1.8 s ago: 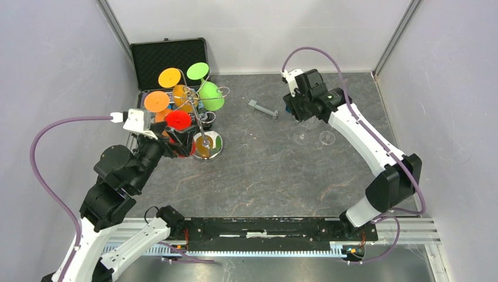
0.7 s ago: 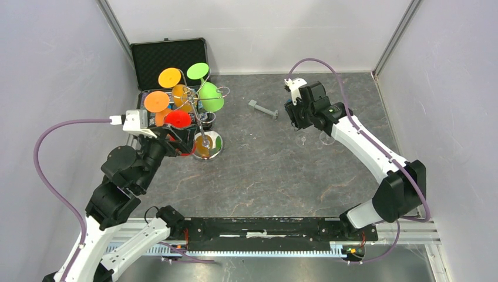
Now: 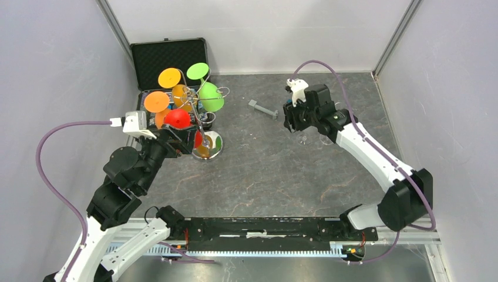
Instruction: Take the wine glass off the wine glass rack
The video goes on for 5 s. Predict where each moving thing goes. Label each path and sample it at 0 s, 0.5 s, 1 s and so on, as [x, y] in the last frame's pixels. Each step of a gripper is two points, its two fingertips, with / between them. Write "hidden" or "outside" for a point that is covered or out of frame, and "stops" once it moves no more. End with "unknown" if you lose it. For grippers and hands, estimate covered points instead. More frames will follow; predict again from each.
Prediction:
orange wine glass: [162, 115] [162, 115] [162, 115] [162, 115] [162, 115] [162, 115] [160, 116] [159, 117] [163, 114] [156, 116] [150, 110]
robot's left gripper: [174, 127]/[196, 125] [160, 123]/[183, 117] [153, 119]/[180, 113] [144, 109]/[170, 99] [125, 107]/[146, 92] [138, 106]/[149, 93] [147, 102]/[151, 97] [145, 98]/[149, 95] [149, 99]/[149, 98] [147, 97]/[147, 97] [139, 93]/[139, 93]
robot's right gripper: [285, 124]/[294, 119] [278, 131]/[286, 127] [275, 137]/[281, 133] [273, 140]/[279, 136] [272, 144]/[278, 141] stops

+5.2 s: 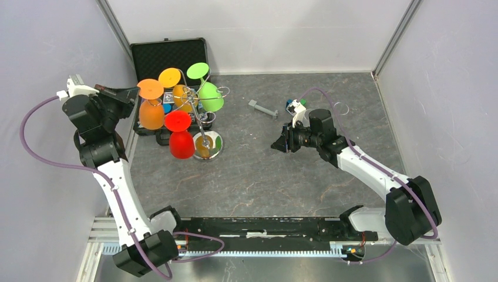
orange wine glass: [151, 105] [159, 106] [162, 111] [155, 122] [146, 119] [144, 107] [155, 95] [165, 90] [170, 90] [172, 92] [173, 93]
robot's left gripper: [137, 88]/[137, 88] [147, 86]/[147, 86] [152, 91]/[152, 91] [148, 102]/[148, 102] [136, 98]/[136, 98] [132, 84]/[132, 84] [137, 66]/[137, 66] [147, 59]/[147, 59] [153, 63]/[153, 63] [156, 66]/[156, 66] [158, 67]/[158, 67]
robot's right gripper: [272, 145]/[275, 143] [272, 145]/[275, 143] [271, 146]/[275, 143] [271, 146]/[275, 144] [272, 145]/[275, 143] [272, 144]/[275, 143] [271, 143]/[275, 142] [262, 140]/[266, 139] [230, 98]/[225, 91] [188, 78]/[188, 78] [179, 87]/[180, 88]

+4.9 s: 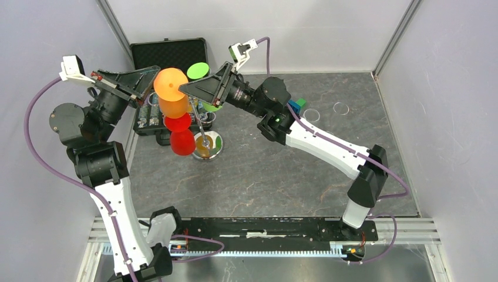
orange wine glass: [173, 93] [174, 93] [207, 85] [254, 76] [256, 83] [252, 86] [247, 87] [244, 87] [241, 87] [238, 86] [249, 99]
robot's left gripper: [157, 66]/[157, 66] [159, 69]/[159, 65] [163, 69]/[165, 64] [219, 74]/[220, 67] [232, 75]/[232, 71] [226, 82]/[224, 82] [230, 85]/[228, 85] [231, 86]/[229, 87] [232, 92]/[232, 92] [230, 90]/[230, 90] [250, 101]/[250, 101]
robot's right gripper: [180, 86]/[181, 87] [178, 84]/[178, 84] [217, 84]/[217, 84] [273, 80]/[273, 80] [281, 89]/[281, 89] [287, 93]/[287, 93] [281, 87]/[281, 87] [278, 82]/[278, 82] [279, 85]/[279, 85] [283, 94]/[275, 97] [296, 116]/[306, 117]

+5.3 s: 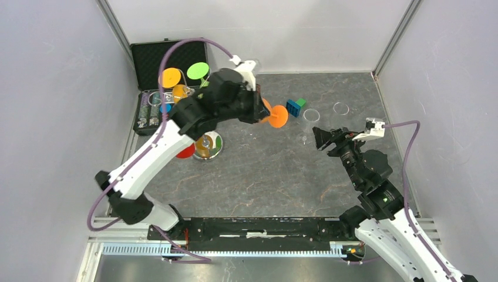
orange wine glass: [265, 110] [275, 128] stops
robot's left gripper: [269, 113]/[269, 113] [284, 132]/[284, 132] [288, 132]/[288, 133] [284, 118]/[294, 122] [265, 93]/[287, 103] [194, 79]/[222, 80] [154, 76]/[173, 65] [154, 82]/[166, 69] [164, 80]/[168, 73] [166, 75]/[166, 75] [164, 71]/[164, 71]
robot's right gripper: [314, 127]/[329, 129] [324, 133]/[342, 136] [332, 134]/[350, 139] [333, 136]/[351, 140] [327, 137]/[344, 141] [317, 139]/[334, 142] [312, 140]/[327, 142] [309, 142]/[324, 144] stops

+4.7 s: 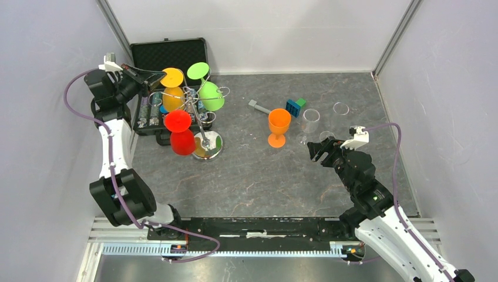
yellow wine glass: [173, 92] [173, 88] [174, 79] [178, 81] [176, 82] [167, 78] [163, 74] [203, 76] [261, 96] [284, 106] [291, 113]
robot's left gripper: [165, 73]/[165, 73] [164, 69]/[164, 69] [162, 60]/[162, 60] [172, 61]/[172, 61] [168, 69]/[168, 69] [162, 70]/[162, 70] [156, 61]/[156, 61] [185, 70]/[185, 70] [256, 87]/[256, 87] [257, 88]/[257, 88] [263, 92]/[263, 92]
robot's right gripper: [309, 142]/[324, 145] [308, 142]/[324, 144] [308, 142]/[324, 144] [308, 141]/[323, 144] [307, 142]/[322, 144] [306, 142]/[321, 144] [305, 141]/[321, 142] [301, 135]/[317, 134] [298, 131]/[303, 122] [307, 131]/[304, 119] [318, 136]/[314, 123]

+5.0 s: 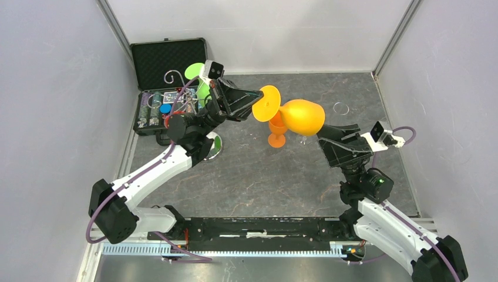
yellow wine glass: [292, 113] [299, 114] [321, 97] [375, 111] [367, 139] [340, 150] stops
robot's left gripper: [263, 92]/[263, 92] [267, 93]/[264, 92] [268, 103]/[250, 103] [250, 110]/[259, 116] [232, 116]/[248, 125] [225, 120]/[242, 129] [218, 118]/[236, 124] [217, 117]/[236, 123] [191, 115]/[214, 118] [146, 108]/[175, 103] [163, 98]/[185, 95]
robot's right gripper: [318, 136]/[314, 123] [311, 130]/[311, 130] [323, 124]/[323, 124] [372, 104]/[372, 104] [356, 142]/[356, 142] [333, 162]/[333, 162] [333, 162]/[333, 162] [332, 159]/[336, 159] [330, 139]/[345, 137] [323, 126]/[341, 125] [297, 137]/[310, 133]

